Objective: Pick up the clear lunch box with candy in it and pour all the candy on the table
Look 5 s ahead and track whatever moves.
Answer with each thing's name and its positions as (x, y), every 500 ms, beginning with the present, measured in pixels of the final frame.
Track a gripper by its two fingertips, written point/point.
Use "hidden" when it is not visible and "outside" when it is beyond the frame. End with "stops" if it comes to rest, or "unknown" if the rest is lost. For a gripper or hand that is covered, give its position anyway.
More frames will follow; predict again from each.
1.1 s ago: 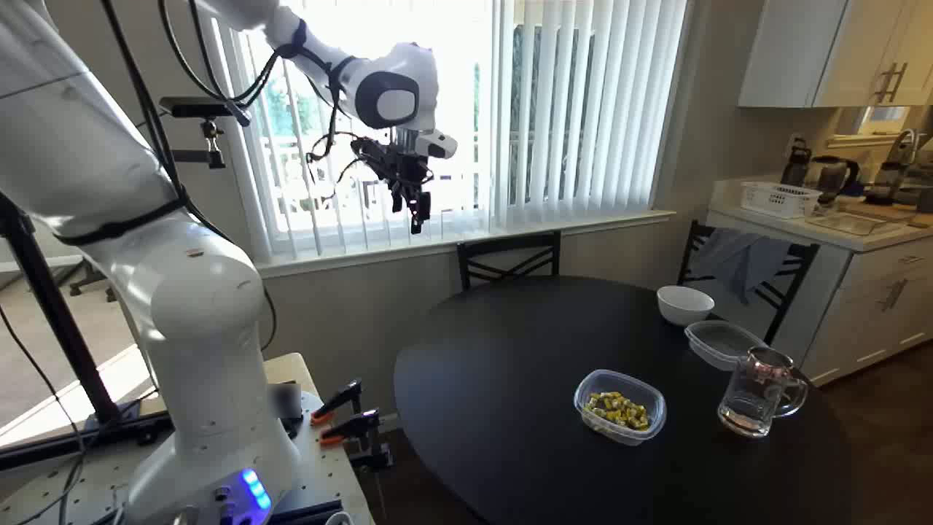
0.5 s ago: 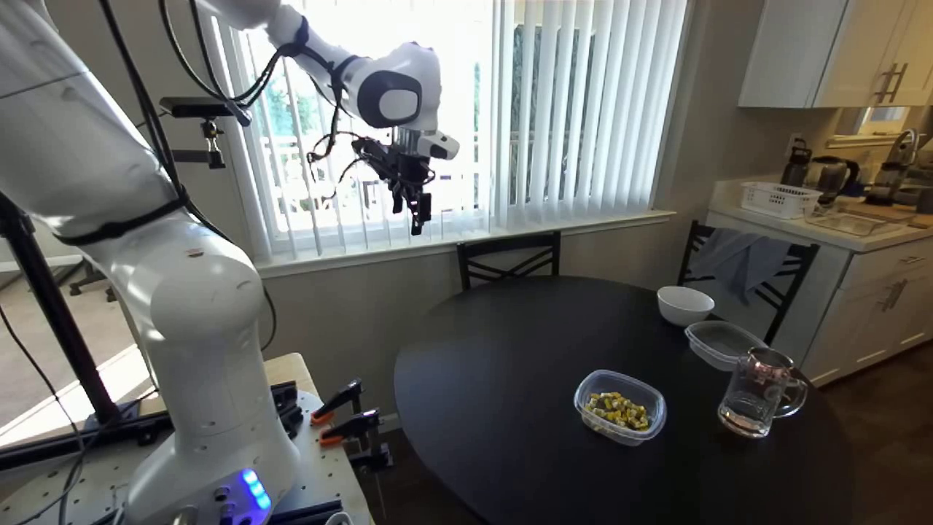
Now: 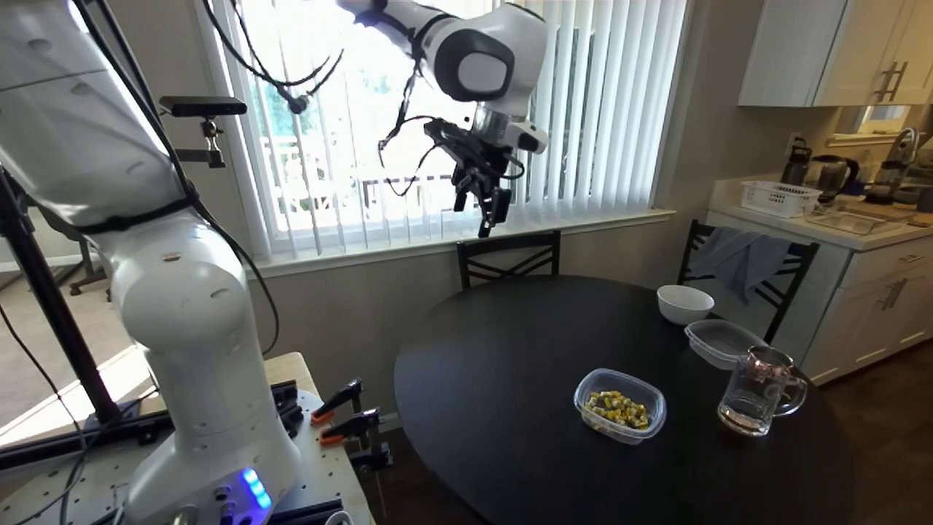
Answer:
clear plastic lunch box: (620, 407) (620, 407) (620, 407) (620, 407) (620, 407) (620, 407) (620, 407) (620, 407) (620, 407) (616, 395) (611, 382)
pile of gold-wrapped candy: (618, 411) (618, 411) (618, 411) (618, 411) (618, 411) (618, 411) (618, 411) (618, 411) (618, 411) (615, 401) (612, 390)
gripper: (482, 238)/(459, 214) (536, 264)/(514, 239) (546, 268)/(525, 244) (577, 278)/(552, 258) (607, 321)/(575, 308) (620, 354)/(588, 342) (622, 379)/(590, 367) (616, 379)/(585, 367) (612, 385)/(585, 373) (602, 394)/(586, 387) (599, 382)/(595, 380)

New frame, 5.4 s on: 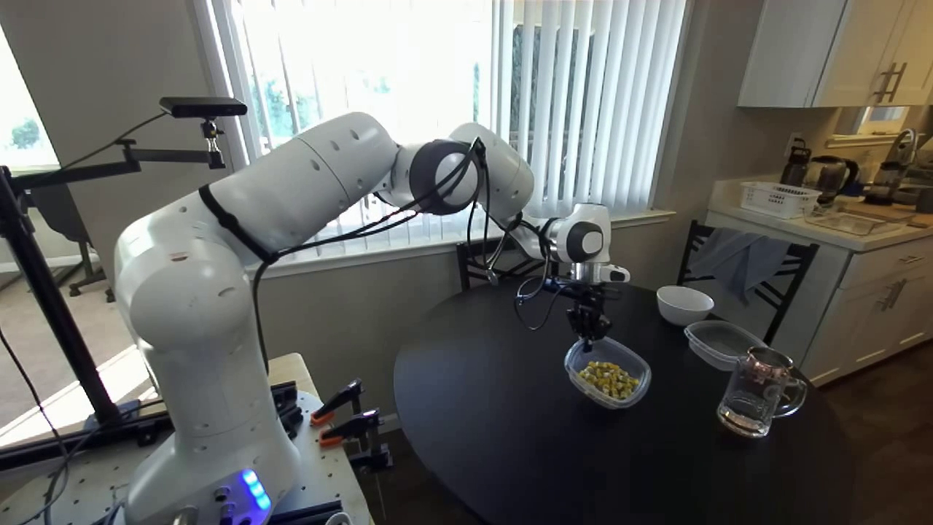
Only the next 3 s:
clear plastic lunch box: (608, 372) (575, 355) (541, 339) (508, 323) (478, 311) (468, 304) (471, 296)
pile of gold-wrapped candy: (609, 381) (577, 367) (544, 353) (511, 339) (492, 341) (497, 357) (501, 365)
gripper: (592, 356)/(590, 355) (536, 299)/(535, 298) (513, 287)/(511, 286) (500, 296)/(498, 295) (472, 277)/(471, 275) (473, 277)/(473, 275) (485, 261)/(485, 259)

